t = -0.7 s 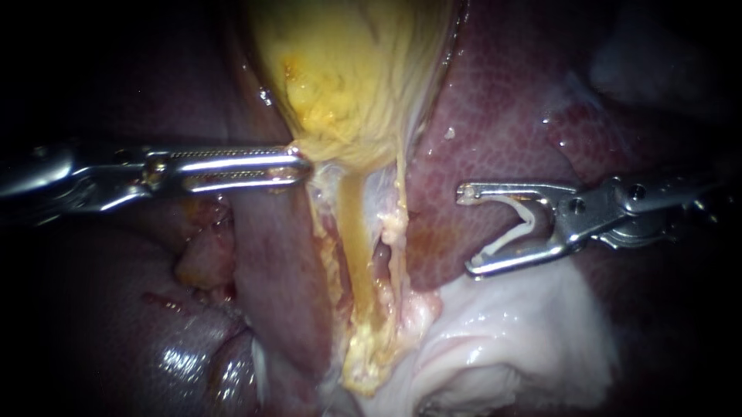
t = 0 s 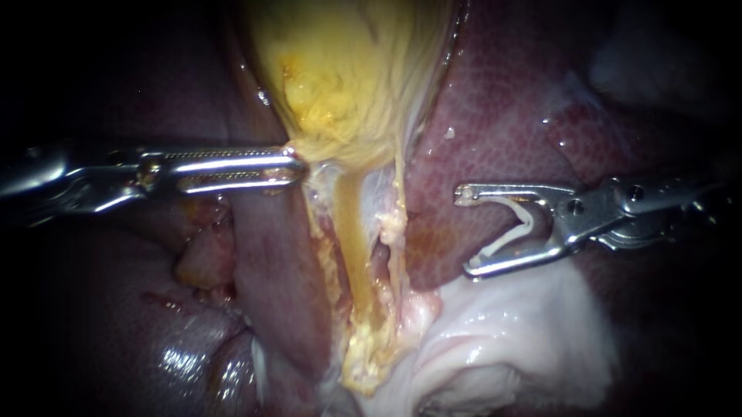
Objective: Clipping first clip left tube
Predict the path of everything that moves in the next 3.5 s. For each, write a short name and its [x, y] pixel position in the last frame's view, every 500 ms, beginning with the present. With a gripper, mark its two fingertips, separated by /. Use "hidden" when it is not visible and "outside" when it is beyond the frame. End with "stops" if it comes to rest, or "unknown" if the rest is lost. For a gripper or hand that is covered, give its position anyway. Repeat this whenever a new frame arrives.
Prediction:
white surgical clip: [508, 228] [482, 247] [448, 268] [408, 288] [388, 292] [368, 297] [357, 307] [348, 320]
yellow gallbladder: [350, 76] [336, 74] [326, 73] [323, 73] [323, 73] [323, 73] [326, 70] [328, 67]
left gripper: [301, 156]/[306, 174] [270, 151]/[274, 171] [247, 148]/[252, 169] [240, 147]/[246, 169] [239, 148]/[245, 170] [239, 149]/[245, 170] [246, 142]/[252, 163] [254, 133]/[261, 153]
right gripper: [456, 195]/[466, 272] [431, 218]/[441, 293] [400, 241]/[408, 314] [366, 260]/[371, 331] [353, 265]/[351, 333] [340, 269]/[332, 336] [327, 281]/[325, 348] [313, 295]/[319, 364]

